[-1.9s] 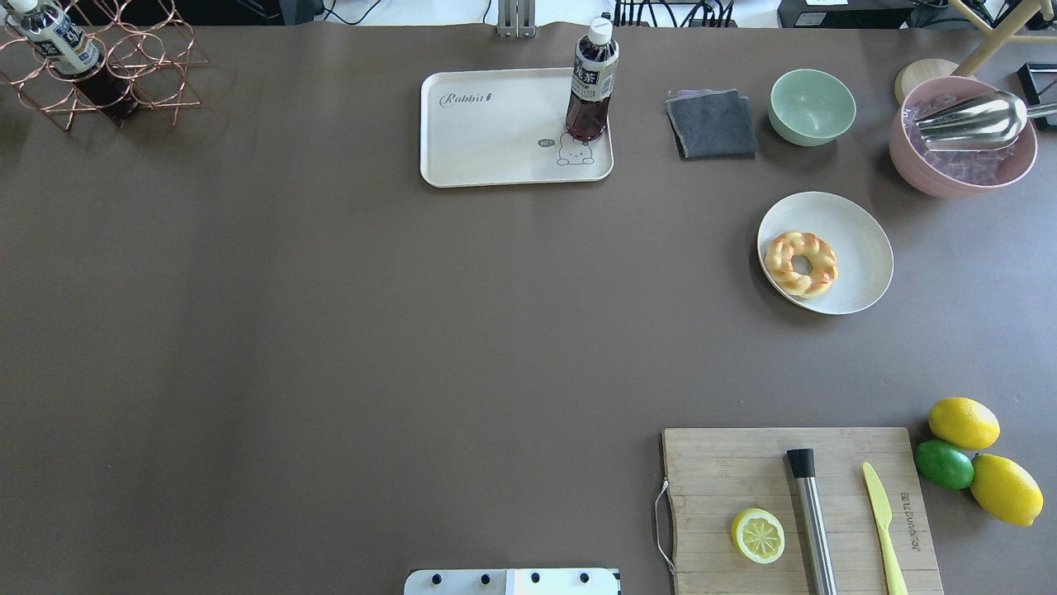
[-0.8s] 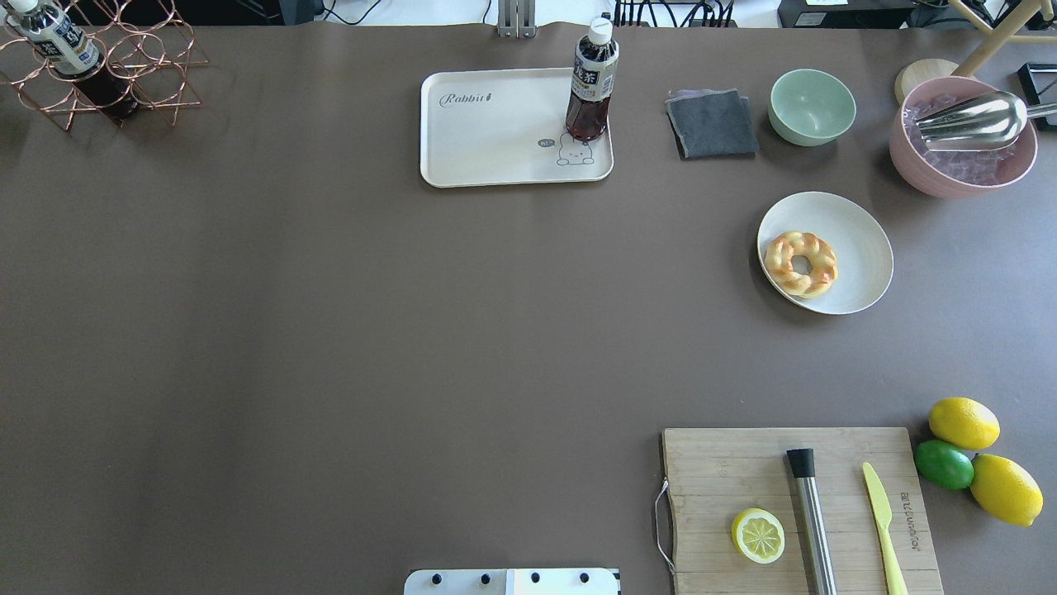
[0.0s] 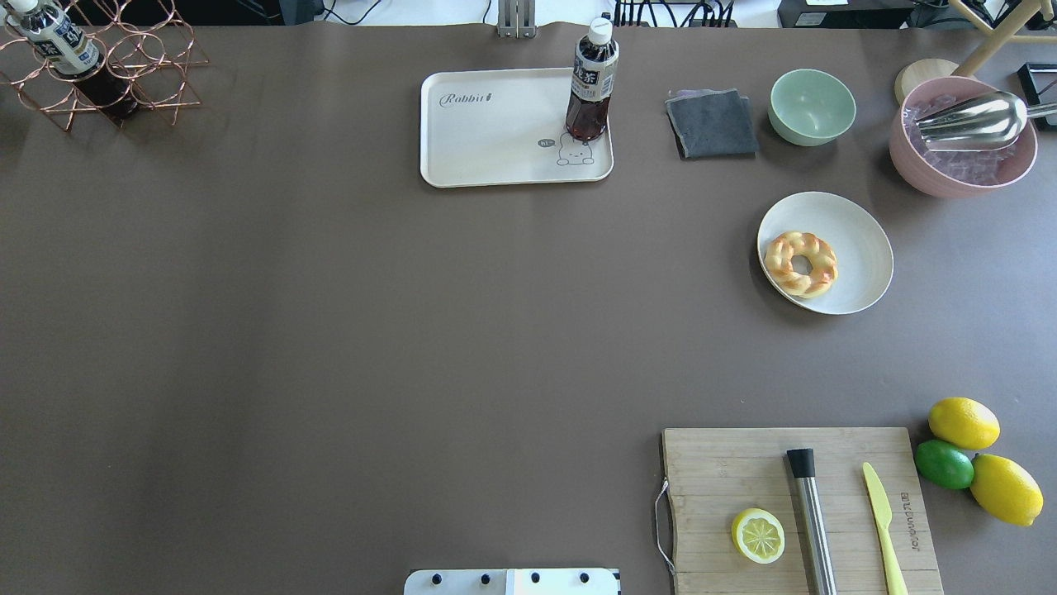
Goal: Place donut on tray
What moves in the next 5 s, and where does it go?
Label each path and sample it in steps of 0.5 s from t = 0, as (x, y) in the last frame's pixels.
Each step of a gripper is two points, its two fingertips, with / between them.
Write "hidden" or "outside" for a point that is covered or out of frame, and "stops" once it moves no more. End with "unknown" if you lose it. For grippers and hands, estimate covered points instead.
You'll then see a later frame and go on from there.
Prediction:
white round plate: (824, 253) (824, 253) (824, 253) (824, 253) (824, 253) (824, 253) (823, 255) (828, 258) (809, 262) (740, 245) (576, 228)
golden twisted donut: (801, 264) (801, 264) (801, 264) (801, 264) (801, 264) (800, 264) (799, 264) (805, 268) (787, 275) (717, 260) (554, 241)
robot's right gripper: outside outside (1015, 215)/outside (869, 237)/(927, 230) (852, 250)/(900, 248) (847, 247)/(885, 252) (872, 263)/(888, 265) (873, 269)/(888, 271) (867, 264)/(871, 264) (814, 245)/(817, 246) (668, 235)/(671, 236)

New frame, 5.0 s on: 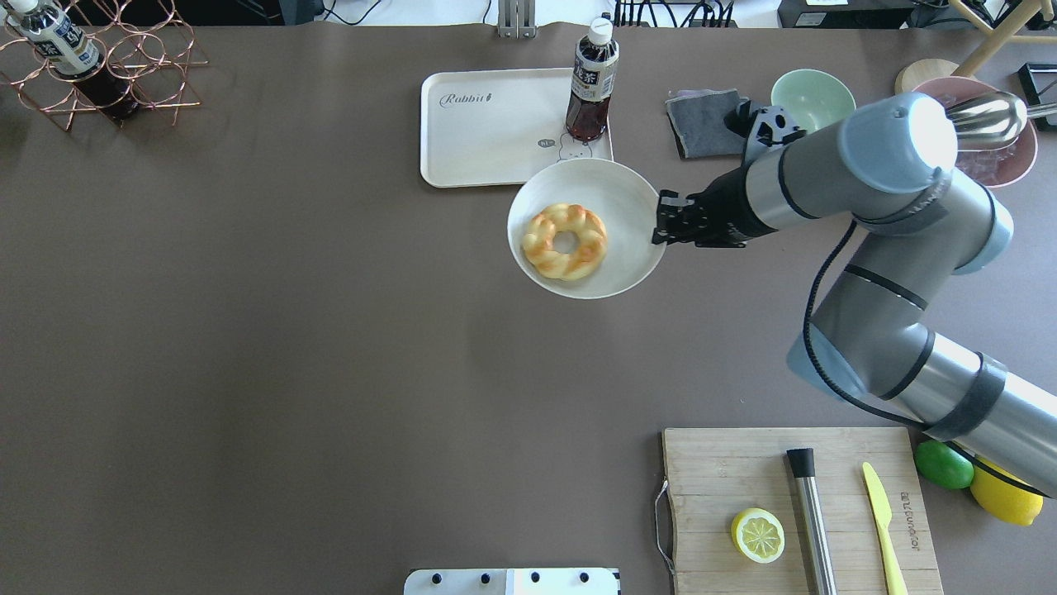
white round plate: (586, 228) (434, 231) (332, 235) (295, 228) (269, 219) (274, 206) stops
golden twisted donut: (565, 241) (411, 242) (311, 245) (275, 238) (249, 228) (253, 215) stops
robot's left gripper: outside (32, 162)/(80, 141) (118, 167)/(167, 147) (160, 169)/(199, 154) (172, 183)/(208, 170) (167, 211)/(199, 202) (173, 217)/(199, 209) (181, 220)/(205, 213) (198, 224)/(206, 222) stops
robot's right gripper: (680, 236)/(682, 237) (520, 244)/(524, 246) (415, 256)/(419, 258) (366, 260)/(370, 262) (352, 247)/(356, 249) (357, 233)/(361, 235) stops

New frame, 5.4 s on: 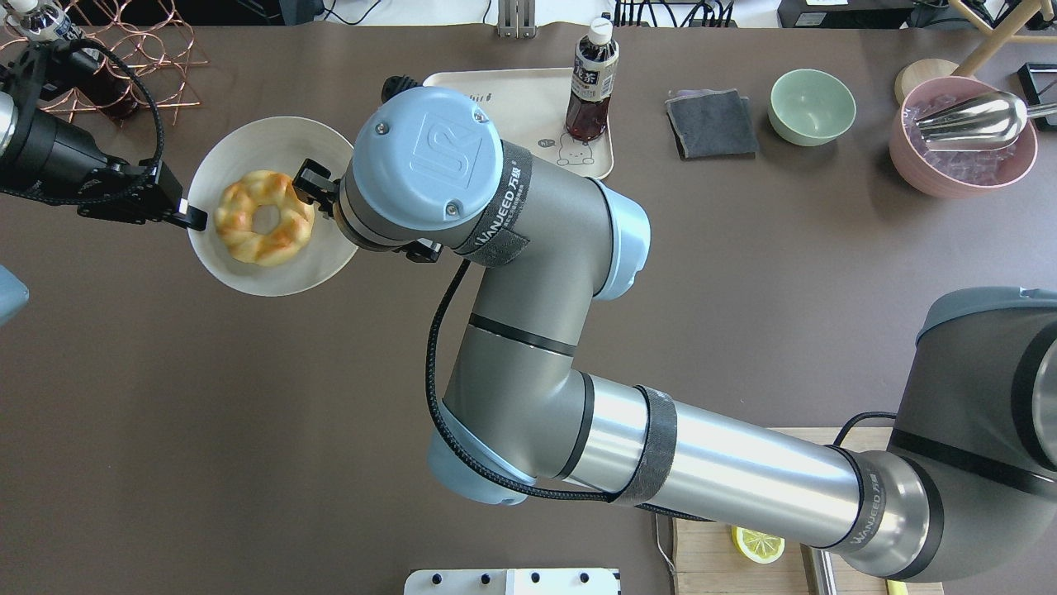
white round plate: (276, 205) (302, 172) (344, 124) (390, 94) (441, 88) (469, 81) (484, 90) (486, 102) stops
golden twisted donut: (264, 218) (292, 185) (336, 136) (384, 110) (434, 102) (468, 101) (490, 113) (493, 124) stops
robot's left gripper: (203, 224)/(206, 223) (232, 199)/(235, 198) (279, 149)/(281, 148) (333, 121)/(335, 120) (385, 112)/(387, 111) (412, 110)/(415, 109) (433, 109)/(436, 108) (434, 127)/(470, 109) (324, 140)/(380, 120) (121, 131)/(184, 126) outside
robot's right gripper: (336, 214)/(380, 238) (325, 193)/(404, 236) (343, 194)/(428, 237) (361, 202)/(450, 240) (456, 196)/(537, 217) (653, 168)/(724, 170) (744, 168)/(812, 161) (780, 173)/(848, 164) (856, 167)/(923, 154) (1036, 196)/outside outside

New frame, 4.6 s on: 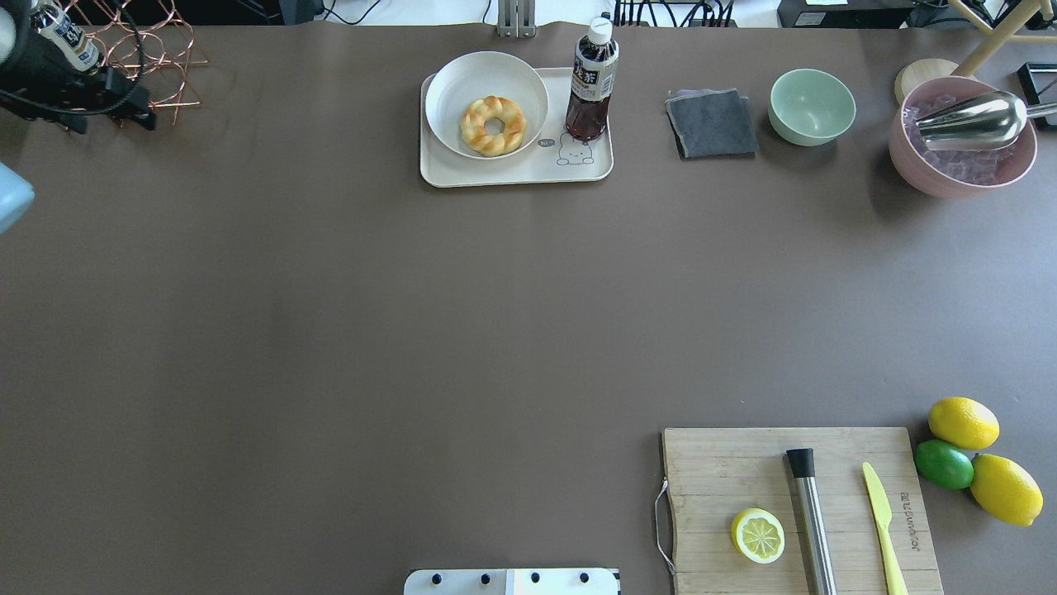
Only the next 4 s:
robot's left gripper: (91, 130)/(155, 127) outside outside outside outside outside outside stops

